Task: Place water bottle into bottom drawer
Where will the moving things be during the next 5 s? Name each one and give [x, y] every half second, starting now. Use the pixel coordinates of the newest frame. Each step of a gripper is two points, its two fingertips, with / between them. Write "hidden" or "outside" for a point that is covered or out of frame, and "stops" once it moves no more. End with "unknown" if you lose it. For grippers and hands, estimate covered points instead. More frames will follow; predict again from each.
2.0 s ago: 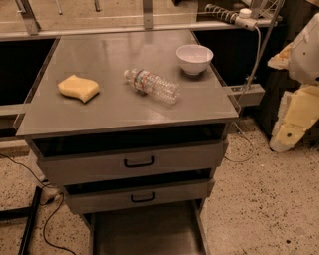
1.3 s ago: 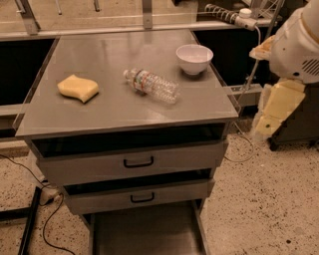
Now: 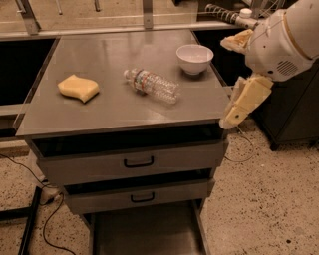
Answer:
robot gripper with yellow fingers: [224, 126]/[222, 43] [211, 127]/[209, 49] [198, 129]/[197, 54] [185, 127]/[186, 56] [178, 118]/[182, 55] [172, 111]/[183, 53] [165, 105]/[181, 48] [162, 103]/[179, 48] [157, 103]/[175, 49] [153, 105]/[171, 56] [149, 107]/[167, 63]

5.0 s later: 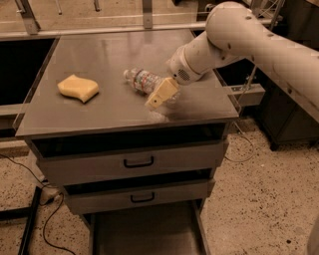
clear plastic water bottle: [153, 86] [152, 86] [152, 86] [151, 86] [151, 86] [152, 89] [159, 99] [167, 109] [176, 121] [177, 141] [174, 164]
robot gripper with yellow fingers: [149, 107]/[167, 63] [147, 105]/[164, 68] [148, 99]/[158, 77] [149, 97]/[158, 77] [150, 96]/[158, 78] [153, 98]/[160, 81] [160, 108]/[166, 89] [169, 120]/[175, 98] [177, 132]/[185, 108] [178, 156]/[185, 131] [176, 180]/[182, 155]

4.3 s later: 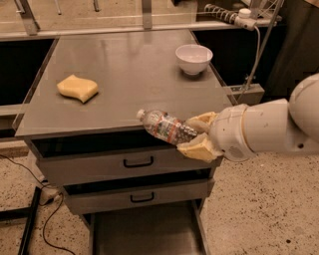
clear plastic water bottle: [177, 133] [175, 156] [175, 169] [177, 175] [179, 178] [180, 179] [180, 187] [180, 198] [180, 201] [181, 202] [177, 206]
robot gripper with yellow fingers: [179, 148]/[186, 123] [177, 172]/[183, 147] [176, 184]/[182, 159] [177, 189]/[181, 166] [179, 192]/[182, 169] [180, 192]/[184, 170] [180, 200]/[184, 178] [181, 210]/[184, 189] [181, 214]/[184, 193] [181, 214]/[185, 195] [177, 218]/[182, 198]

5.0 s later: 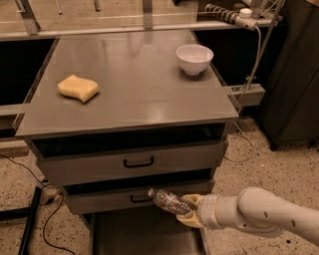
clear plastic water bottle: [177, 206] [173, 211] [170, 217] [168, 221] [168, 223] [167, 225] [165, 228] [163, 232] stops
robot gripper with yellow fingers: [177, 218]/[182, 198] [173, 223]/[177, 204] [171, 228]/[174, 209] [170, 232]/[172, 213] [171, 234]/[173, 215] [169, 236]/[171, 217] [168, 238]/[170, 220] [166, 242]/[168, 224] stops

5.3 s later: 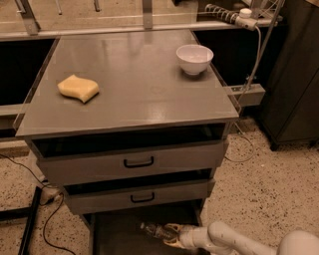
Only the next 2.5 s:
robot gripper with yellow fingers: [164, 242]/[166, 226] [163, 243]/[165, 228] [163, 245]/[165, 229] [163, 245]/[165, 229] [163, 248]/[164, 231] [167, 253]/[167, 223]

